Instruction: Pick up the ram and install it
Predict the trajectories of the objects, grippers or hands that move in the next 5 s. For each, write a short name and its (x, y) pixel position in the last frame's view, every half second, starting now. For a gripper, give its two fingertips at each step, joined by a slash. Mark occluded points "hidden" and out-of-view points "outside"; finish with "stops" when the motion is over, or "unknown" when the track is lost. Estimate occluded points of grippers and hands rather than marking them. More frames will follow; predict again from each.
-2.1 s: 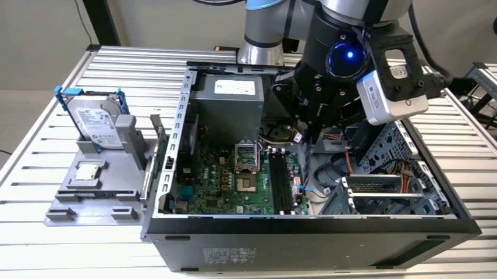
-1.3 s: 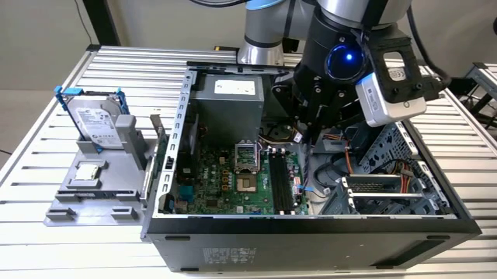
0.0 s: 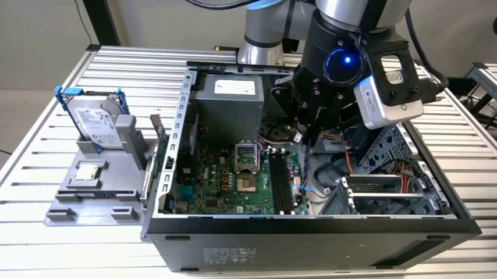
gripper: (309, 141)/(309, 141) (309, 142)/(309, 142) (308, 144)/(308, 144) (306, 146)/(306, 146) (306, 146)/(306, 146) (306, 147)/(306, 147) (306, 147)/(306, 147) (306, 147)/(306, 147) (306, 149)/(306, 149) stops

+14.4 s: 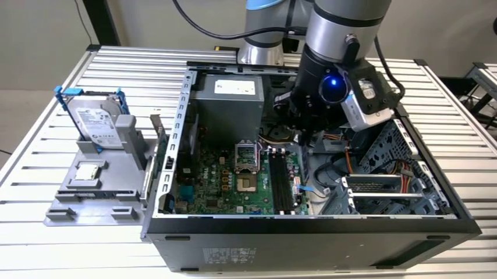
RAM stick: (301, 163) (298, 166) (295, 168) (291, 170) (291, 172) (291, 173) (292, 174) (292, 176) (292, 178) (292, 180) (291, 184)
gripper: (304, 142)/(304, 142) (302, 145)/(302, 145) (297, 148)/(297, 148) (292, 151)/(292, 151) (291, 154)/(291, 154) (292, 156)/(292, 156) (292, 157)/(292, 157) (292, 159)/(292, 159) (293, 161)/(293, 161) (293, 165)/(293, 165) (291, 169)/(291, 169)

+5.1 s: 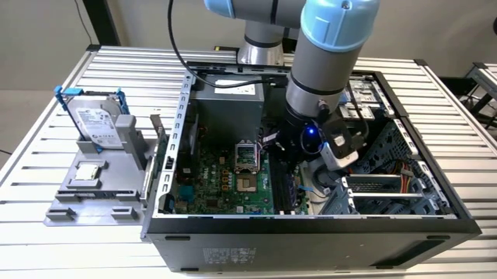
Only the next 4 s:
gripper: (290, 169)/(290, 169) (288, 170)/(288, 170) (288, 170)/(288, 170) (288, 170)/(288, 170) (288, 170)/(288, 170) (288, 171)/(288, 171) (287, 171)/(287, 171) (309, 168)/(268, 168) (312, 162)/(269, 162)

